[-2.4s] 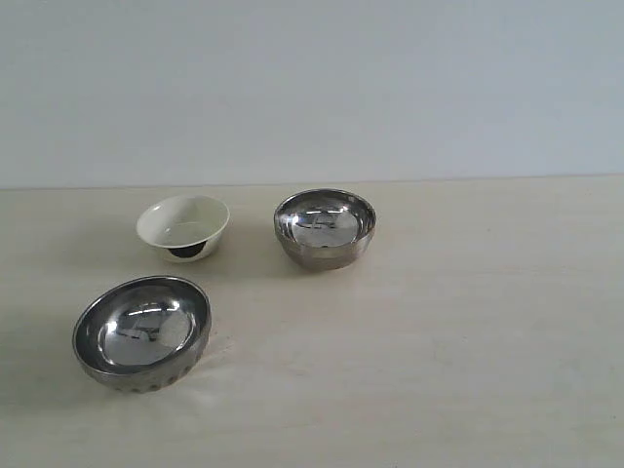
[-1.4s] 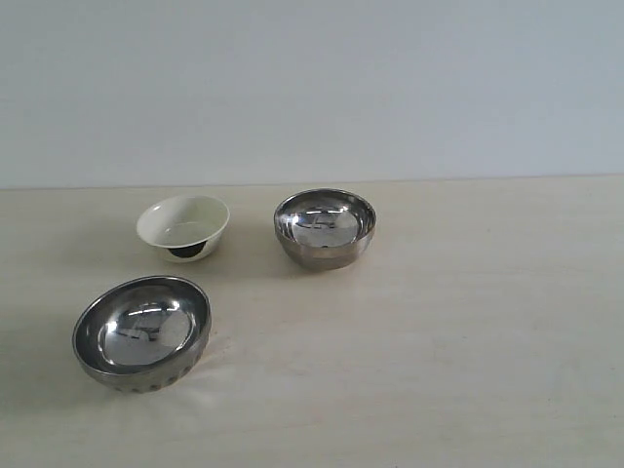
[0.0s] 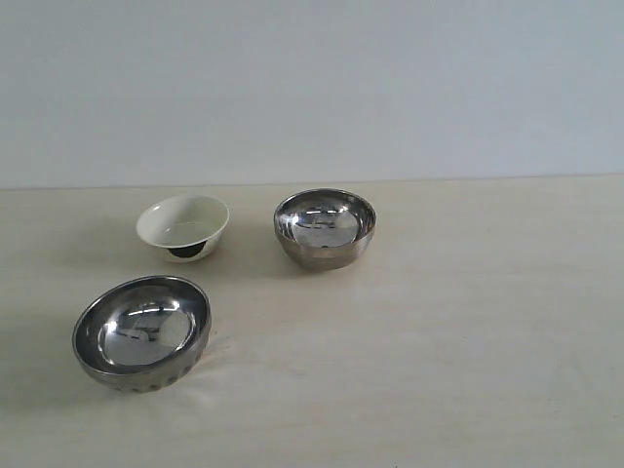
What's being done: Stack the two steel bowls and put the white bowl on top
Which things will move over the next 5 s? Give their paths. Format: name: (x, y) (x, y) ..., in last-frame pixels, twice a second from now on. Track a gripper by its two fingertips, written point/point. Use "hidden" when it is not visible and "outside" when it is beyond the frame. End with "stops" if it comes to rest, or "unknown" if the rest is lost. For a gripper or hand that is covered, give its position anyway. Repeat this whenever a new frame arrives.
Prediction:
robot's right gripper: outside outside outside outside outside outside outside outside (424, 116)/(477, 125) (360, 169)/(399, 177) (350, 211)/(387, 216)

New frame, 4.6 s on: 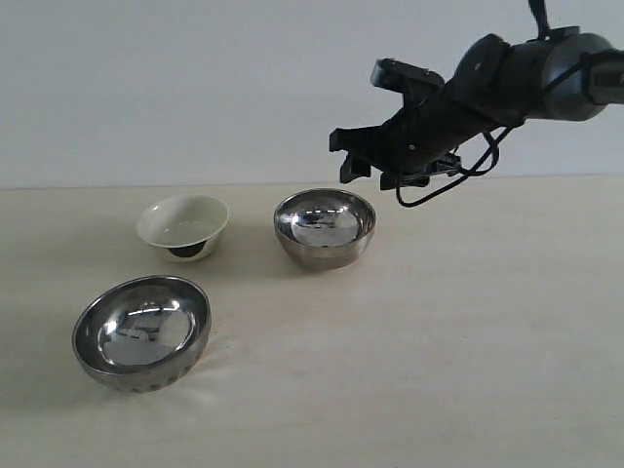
smooth steel bowl: (325, 229) (325, 229) (326, 221) (334, 205) (365, 267) (339, 329) (323, 344) (312, 346) (298, 344) stops
robot's right gripper: (344, 176)/(382, 184) (351, 218)/(387, 223) (366, 229)/(367, 229) (370, 188)/(372, 188) (423, 266)/(425, 266) (375, 305)/(377, 305) (367, 322)/(369, 322) (347, 331)/(349, 331) (346, 337)/(348, 337) (346, 336)/(348, 336) (318, 276)/(363, 270)

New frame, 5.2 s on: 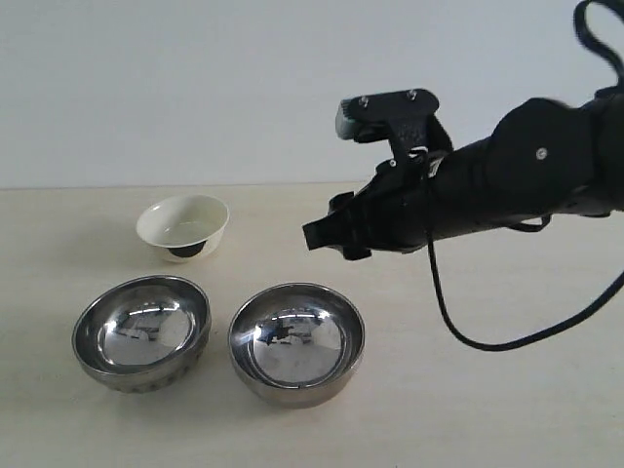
dimpled steel bowl: (142, 333) (142, 333) (142, 333) (142, 333) (141, 334) (140, 334) (138, 334) (137, 334) (137, 334) (132, 333) (159, 293)
robot's left gripper: outside (27, 272)/(36, 269) (39, 279)/(90, 264) (54, 296)/(104, 282) (53, 323)/(101, 311) (51, 347)/(97, 338) (65, 336)/(86, 332) (66, 341)/(90, 336) (75, 332)/(89, 329) (80, 331)/(84, 330) (77, 277)/(81, 276)
robot's right gripper: (320, 235)/(366, 225) (345, 208)/(396, 198) (354, 210)/(404, 195) (356, 220)/(406, 205) (356, 220)/(406, 205) (356, 220)/(406, 205) (356, 220)/(406, 205) (356, 220)/(406, 205) (356, 220)/(406, 205) (356, 220)/(406, 205) (360, 221)/(411, 207)

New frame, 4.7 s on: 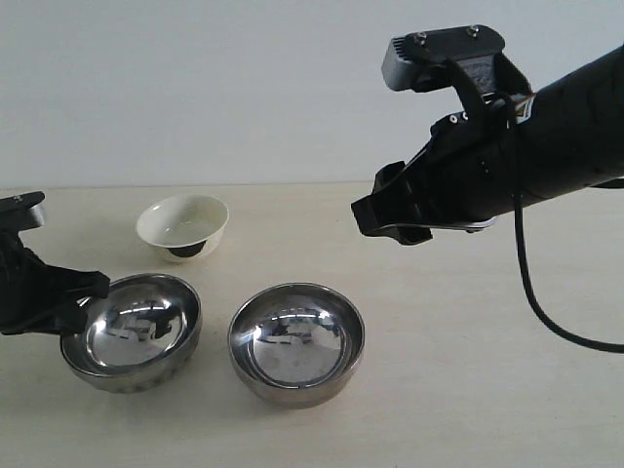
dimpled steel bowl: (131, 332) (177, 266) (221, 286) (265, 306) (293, 323) (294, 332) stops
robot's left gripper: (78, 326)/(82, 325) (124, 256)/(128, 255) (227, 273)/(230, 273) (247, 287)/(250, 287) (242, 298)/(246, 298) (228, 297)/(261, 301) (226, 298)/(261, 302) (242, 305)/(245, 305) (242, 295)/(245, 295) (222, 284)/(226, 285) (161, 251)/(165, 252)
robot's right gripper: (356, 220)/(406, 205) (481, 175)/(493, 174) (542, 166)/(543, 166) (543, 167)/(543, 167) (543, 167)/(543, 167) (543, 168)/(544, 167) (543, 168)/(543, 168) (541, 168)/(542, 168) (541, 168)/(541, 168) (441, 248)/(441, 248) (370, 311)/(370, 311)

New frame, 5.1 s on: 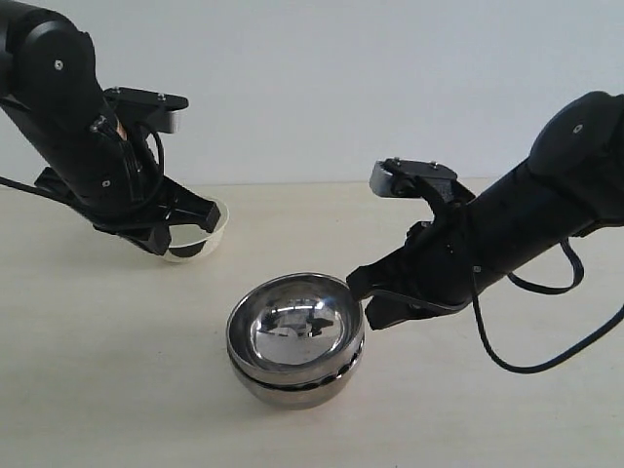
white bowl: (183, 228) (183, 228) (183, 228) (183, 228) (183, 228) (183, 228) (169, 226) (164, 229) (164, 230) (164, 230) (187, 236)
robot's left gripper: (159, 247)/(163, 248) (158, 247)/(162, 248) (159, 246)/(163, 247) (156, 241)/(160, 242) (108, 220)/(118, 221) (110, 209)/(155, 208) (141, 230)/(180, 226) (147, 229)/(185, 224) (92, 190)/(133, 186) (105, 227)/(145, 223) (149, 243)/(153, 243)
robot's right gripper: (370, 319)/(370, 319) (361, 325)/(362, 325) (344, 335)/(344, 335) (354, 297)/(354, 297) (415, 245)/(446, 241) (411, 228)/(453, 223) (411, 232)/(452, 226) stops

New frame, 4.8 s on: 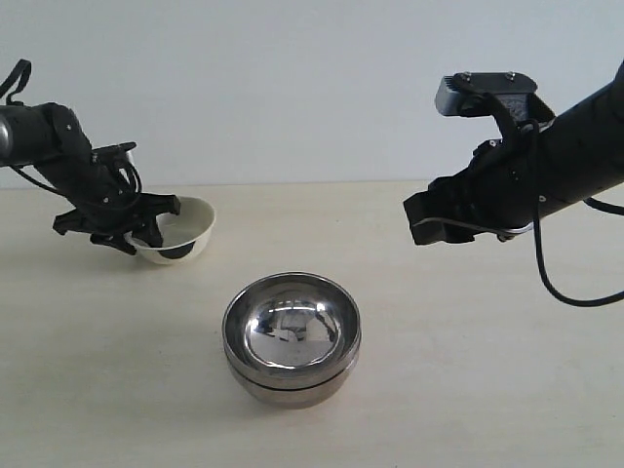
white bowl: (171, 230) (211, 246) (252, 262) (273, 274) (285, 286) (285, 303) (287, 323) (287, 325) (287, 328) (289, 332) (290, 336)
robot's left gripper: (137, 246)/(159, 242) (128, 213)/(131, 212) (212, 262)/(215, 262) (257, 262)/(260, 262) (257, 286)/(260, 286) (246, 295)/(266, 295) (236, 293)/(269, 292) (247, 275)/(250, 275) (248, 280)/(251, 281) (250, 286)/(253, 286) (246, 260)/(249, 260)
robot's right gripper: (411, 234)/(452, 228) (410, 236)/(451, 231) (520, 236)/(522, 236) (546, 233)/(546, 233) (538, 229)/(538, 229) (534, 225)/(534, 225) (531, 223)/(531, 223) (526, 225)/(526, 225) (514, 221)/(514, 221) stops

